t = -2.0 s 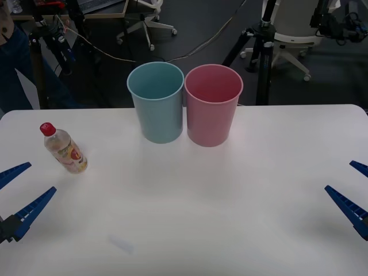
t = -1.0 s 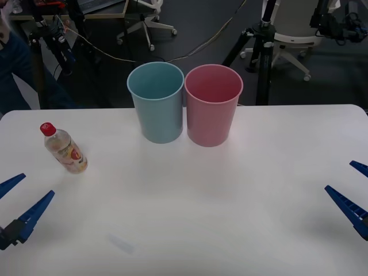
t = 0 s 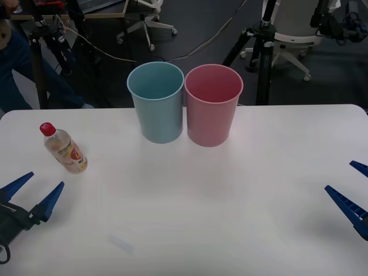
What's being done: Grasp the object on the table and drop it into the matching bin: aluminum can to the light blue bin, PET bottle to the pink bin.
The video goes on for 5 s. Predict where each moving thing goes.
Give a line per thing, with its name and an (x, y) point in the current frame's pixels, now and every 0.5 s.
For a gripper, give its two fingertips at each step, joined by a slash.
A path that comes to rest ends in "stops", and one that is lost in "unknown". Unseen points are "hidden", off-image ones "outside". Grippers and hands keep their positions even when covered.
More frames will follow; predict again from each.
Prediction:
clear plastic bottle with red cap: (65, 150) (65, 150) (65, 150) (65, 147) (66, 145) (66, 145) (59, 149) (51, 157) (50, 157) (65, 147) (89, 125)
robot's left gripper: (60, 184)/(32, 175) (69, 170)/(41, 162) (75, 158)/(47, 151) (85, 147)/(58, 142) (78, 143)/(69, 141) (75, 142)/(69, 141) (73, 145)/(66, 143) (64, 154)/(58, 152) (62, 157)/(56, 154) (82, 147)/(75, 143) (105, 132)/(99, 125)

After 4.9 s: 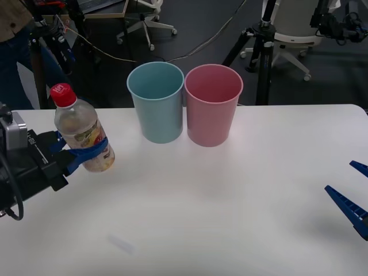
clear plastic bottle with red cap: (84, 131) (119, 94) (162, 66) (186, 42) (205, 36) (220, 38) (226, 45) (220, 77) (212, 114) (213, 113) (215, 109)
robot's left gripper: (101, 135)/(95, 129) (137, 102)/(131, 95) (179, 76)/(173, 69) (202, 43)/(196, 38) (218, 36)/(211, 31) (231, 41)/(224, 38) (239, 49)/(232, 45) (250, 52)/(222, 38) (253, 52)/(221, 37) (254, 51)/(223, 37) (244, 59)/(218, 39)

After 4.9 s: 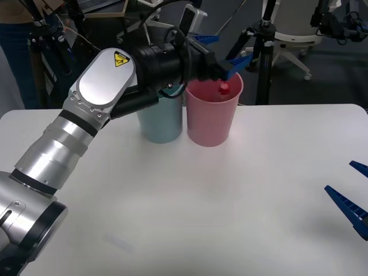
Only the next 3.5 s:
robot's left gripper: (248, 57)/(220, 38) (233, 62)/(210, 38) (207, 71)/(188, 42) (156, 91)/(138, 57) (105, 110)/(85, 75) (71, 128)/(48, 95) (60, 145)/(31, 118) (66, 163)/(37, 139)

